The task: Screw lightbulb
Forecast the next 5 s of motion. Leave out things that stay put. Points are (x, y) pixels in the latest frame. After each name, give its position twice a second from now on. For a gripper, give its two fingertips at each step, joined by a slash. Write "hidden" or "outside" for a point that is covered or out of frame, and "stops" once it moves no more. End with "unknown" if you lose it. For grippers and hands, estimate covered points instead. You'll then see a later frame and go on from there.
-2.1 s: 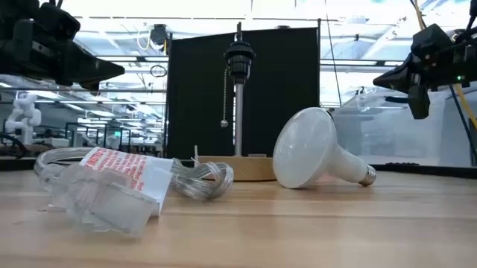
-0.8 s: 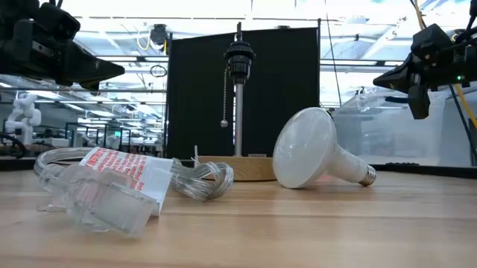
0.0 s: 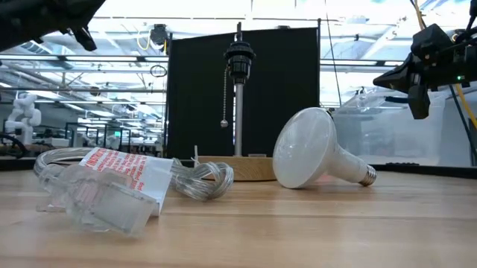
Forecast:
robot's left gripper: outside outside outside outside outside outside (198, 5)/(197, 5) (212, 13)/(212, 13) (213, 57)/(214, 55) (219, 109)/(224, 106) (235, 139)/(243, 138)
robot's right gripper: (373, 82)/(373, 82) (373, 82)/(373, 82) (373, 79)/(373, 79) (376, 77)/(376, 77) (379, 66)/(379, 66) (371, 39)/(371, 39) outside outside outside (292, 11)/(292, 11) (297, 27)/(296, 30)

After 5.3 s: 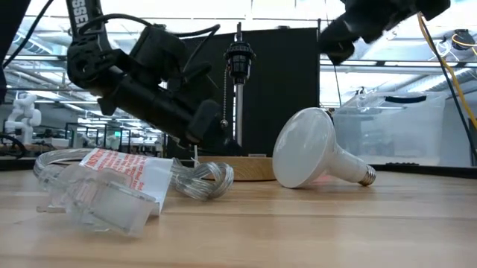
white light bulb: (319, 150) (319, 150) (317, 149) (311, 142) (302, 124) (294, 106) (271, 49) (253, 3) (249, 4) (245, 6) (244, 7)
clear power cord with plug and tag: (128, 188) (137, 186) stops
robot's left gripper: (232, 148)/(240, 147) (232, 149)/(240, 148) (232, 149)/(240, 148) (233, 148)/(241, 147) (234, 148)/(241, 147) (235, 129)/(239, 125) (204, 83)/(207, 77) (194, 1)/outside outside outside outside
robot's right gripper: (321, 39)/(309, 53) (340, 125)/(322, 132) (354, 152)/(328, 156) (338, 175)/(311, 171) (321, 176)/(309, 173) (306, 127)/(294, 129) (264, 2)/(258, 11) outside outside/(237, 5) outside/(237, 7) (230, 3)/(234, 11)

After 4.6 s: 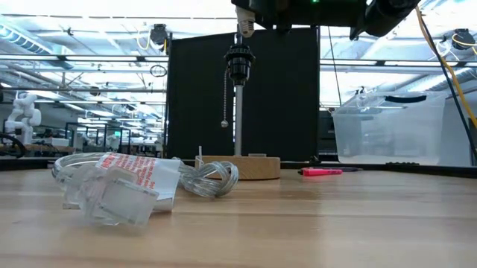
white light bulb: (244, 6) (244, 8) (243, 10) (241, 12) (241, 13) stops
robot's left gripper: outside outside outside outside outside outside (242, 2)/(242, 2) stops
robot's right gripper: (232, 0)/(236, 8) (230, 2)/(234, 11) (230, 5)/(234, 13) (229, 11)/(233, 19) (229, 13)/(232, 22) (229, 17)/(233, 26) (229, 18)/(233, 27) (228, 12)/(234, 26) (228, 15)/(234, 27) (228, 15)/(233, 26) (230, 10)/(236, 22)

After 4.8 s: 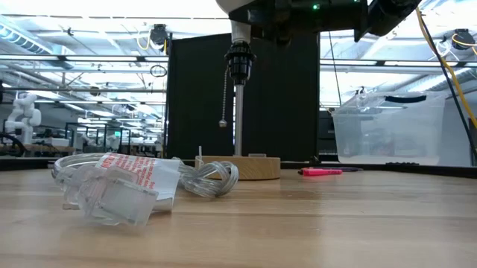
robot's right gripper: (230, 8)/(235, 21) (230, 11)/(238, 24) (237, 18)/(248, 31) (240, 11)/(249, 27) (241, 8)/(249, 23) (243, 7)/(251, 22) (246, 15)/(256, 25) (268, 0)/(273, 6) outside outside outside

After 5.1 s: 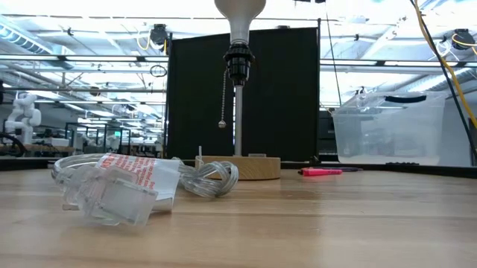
robot's left gripper: (241, 2)/(241, 2) (242, 1)/(242, 1) (242, 1)/(242, 1) (242, 1)/(242, 1) (242, 2)/(242, 2) outside outside outside stops
robot's right gripper: outside outside (271, 7)/(271, 7) (266, 5)/(266, 5) outside outside outside (269, 6)/(269, 6) outside outside (267, 8)/(267, 8)

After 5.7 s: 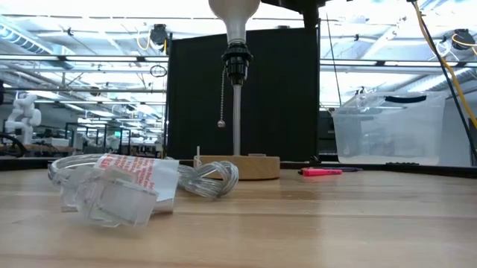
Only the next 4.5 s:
robot's left gripper: outside outside outside outside (213, 3)/(213, 3) (218, 21)/(218, 21) outside outside outside (205, 9)/(205, 9)
robot's right gripper: outside outside outside outside outside outside outside (269, 5)/(269, 5) outside outside

